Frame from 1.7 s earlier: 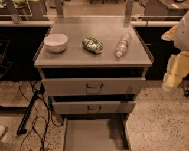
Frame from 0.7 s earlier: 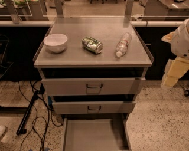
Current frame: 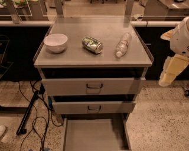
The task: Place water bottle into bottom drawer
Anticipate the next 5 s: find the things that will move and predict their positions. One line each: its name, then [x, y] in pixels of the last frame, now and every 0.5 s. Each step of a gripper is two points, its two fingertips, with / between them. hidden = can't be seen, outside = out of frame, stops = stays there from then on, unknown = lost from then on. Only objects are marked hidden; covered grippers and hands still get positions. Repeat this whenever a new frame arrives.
robot gripper with yellow fingers: [161, 37]/[162, 84] [159, 33]/[162, 78] [157, 30]/[161, 74] [155, 28]/[160, 72] [153, 25]/[159, 68] [150, 21]/[157, 63] [146, 20]/[154, 60] [142, 17]/[150, 56] [138, 14]/[146, 53] [133, 12]/[143, 51] [131, 14]/[141, 51]

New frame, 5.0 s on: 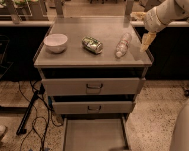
clear plastic water bottle: [123, 45] [123, 45] [123, 45] [123, 45] [123, 45] [123, 45] [123, 45] [123, 44] [122, 44] [122, 42] [123, 40]
robot gripper with yellow fingers: [131, 14]/[141, 51] [128, 16]/[140, 51] [127, 17]/[139, 51] [125, 18]/[137, 51] [123, 19]/[135, 51] [121, 22]/[134, 54] [120, 24]/[133, 55] [119, 30]/[129, 52] [120, 34]/[126, 48] [121, 35]/[125, 45] [122, 33]/[126, 42]

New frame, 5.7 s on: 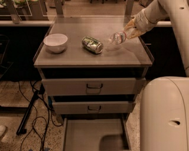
clear plastic water bottle: [125, 36] [128, 33] [131, 33] [138, 36] [142, 40] [145, 44] [146, 48] [149, 58] [151, 68] [148, 70] [143, 76]
robot gripper with yellow fingers: [124, 30]/[128, 38] [128, 27]/[132, 35] [131, 27]/[134, 35] [138, 29]/[141, 38] [143, 33]/[146, 42] [146, 37]/[149, 46] [147, 41]/[150, 50] [150, 50]/[152, 60] [153, 59]/[155, 70] [150, 62]/[152, 72] [145, 68]/[147, 77]

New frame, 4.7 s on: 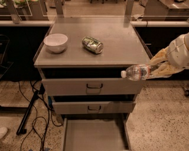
clear plastic water bottle: [147, 71] [141, 78] [136, 85] [129, 92] [121, 99] [115, 105] [113, 107] [105, 111] [105, 116] [107, 123] [110, 129]
robot gripper with yellow fingers: [150, 63]/[152, 73] [143, 70]/[145, 79] [137, 77]/[139, 85] [130, 84]/[131, 92] [121, 91]/[123, 98] [113, 97]/[115, 103] [110, 100]/[112, 106] [103, 104]/[104, 109] [99, 108]/[101, 112] [98, 110]/[99, 114] [97, 113]/[97, 115]

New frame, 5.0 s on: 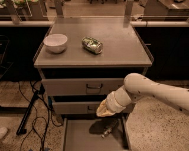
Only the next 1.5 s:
robot gripper with yellow fingers: [97, 113]/[97, 115] [97, 115]/[98, 118] [97, 117]/[98, 120] [121, 127]/[123, 130]

